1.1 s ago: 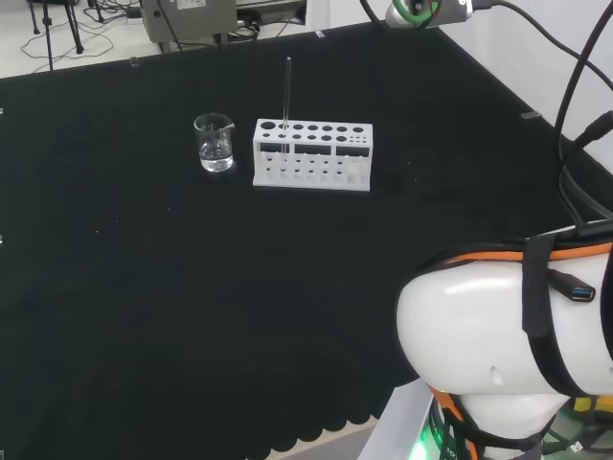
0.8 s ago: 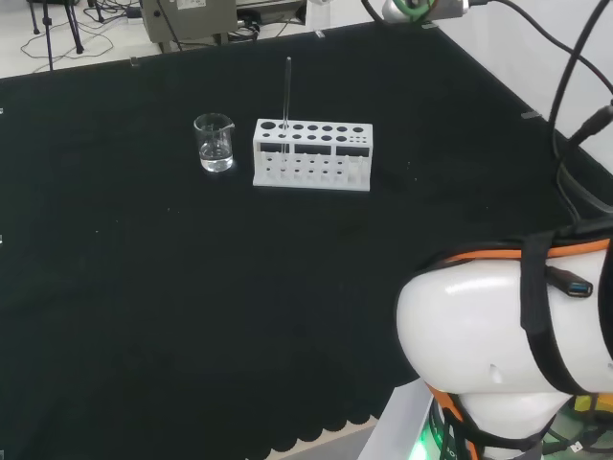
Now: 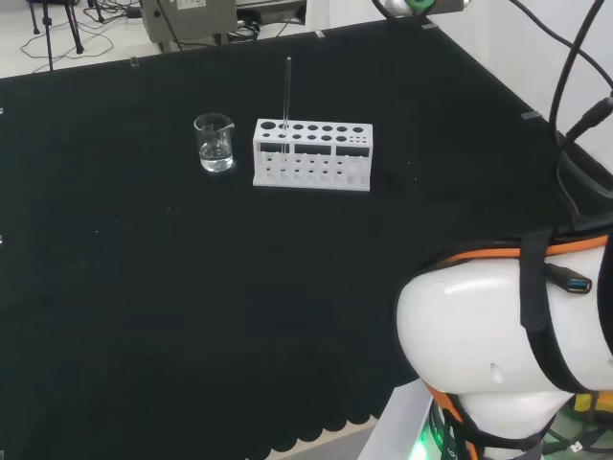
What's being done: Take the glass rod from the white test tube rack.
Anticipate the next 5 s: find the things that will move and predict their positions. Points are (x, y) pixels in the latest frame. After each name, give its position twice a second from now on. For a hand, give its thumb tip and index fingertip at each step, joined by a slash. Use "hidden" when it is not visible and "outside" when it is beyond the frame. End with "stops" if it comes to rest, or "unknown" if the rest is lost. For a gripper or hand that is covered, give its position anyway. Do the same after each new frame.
robot hand: outside outside outside outside outside (260, 18)/(269, 0) (264, 29)/(272, 2) (267, 42)/(273, 11) (270, 54)/(277, 24) (274, 69)/(281, 42) (276, 82)/(283, 59)

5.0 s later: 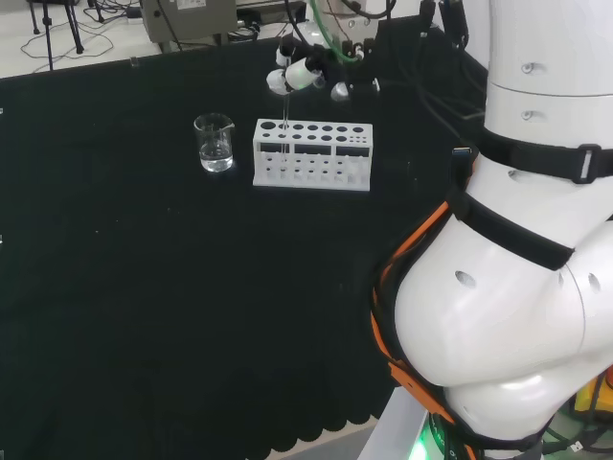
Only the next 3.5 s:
clear glass rod: (285, 115) (285, 115) (285, 115) (284, 107) (282, 94) (281, 78) (276, 61) (267, 55)
robot hand: (276, 82)/(283, 59) (279, 82)/(282, 61) (281, 81)/(282, 63) (281, 72)/(278, 56) (279, 57)/(273, 41) (277, 43)/(272, 28) (272, 23)/(268, 10) (262, 14)/(262, 4)

